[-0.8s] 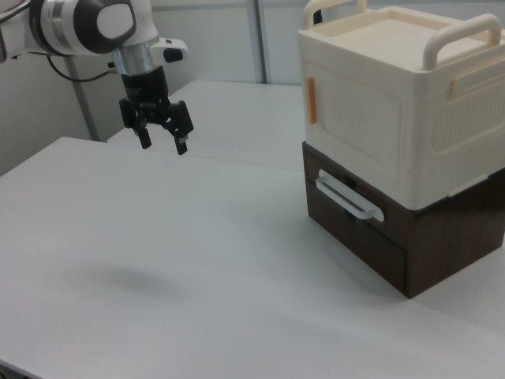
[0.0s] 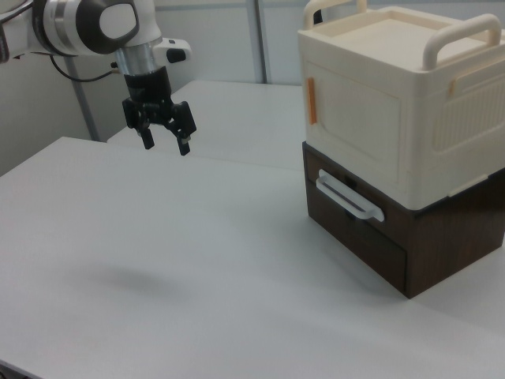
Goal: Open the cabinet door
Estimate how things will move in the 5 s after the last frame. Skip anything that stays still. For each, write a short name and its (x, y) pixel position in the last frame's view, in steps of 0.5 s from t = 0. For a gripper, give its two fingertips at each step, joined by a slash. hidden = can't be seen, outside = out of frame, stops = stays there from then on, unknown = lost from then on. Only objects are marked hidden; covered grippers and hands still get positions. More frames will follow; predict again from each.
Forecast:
gripper: (185, 154)/(153, 149) (193, 154)/(161, 148) (234, 128)/(207, 118) (277, 111)/(254, 98) (302, 107)/(281, 94) (320, 102)/(297, 89) (321, 98)/(299, 87) (317, 96)/(304, 90) (316, 95)/(309, 92) (311, 100)/(306, 98) (292, 109)/(288, 107)

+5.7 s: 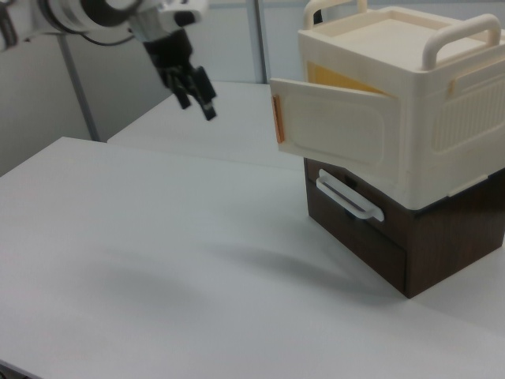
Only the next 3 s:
cream cabinet door with orange handle: (336, 127) (336, 128) (335, 128) (333, 130) (326, 136) (325, 149) (326, 163)
gripper: (211, 118)/(188, 108) (213, 76)/(187, 66) (262, 61)/(235, 49) (293, 82)/(266, 68) (294, 99)/(264, 90) (282, 122)/(247, 119) (255, 134)/(222, 128)

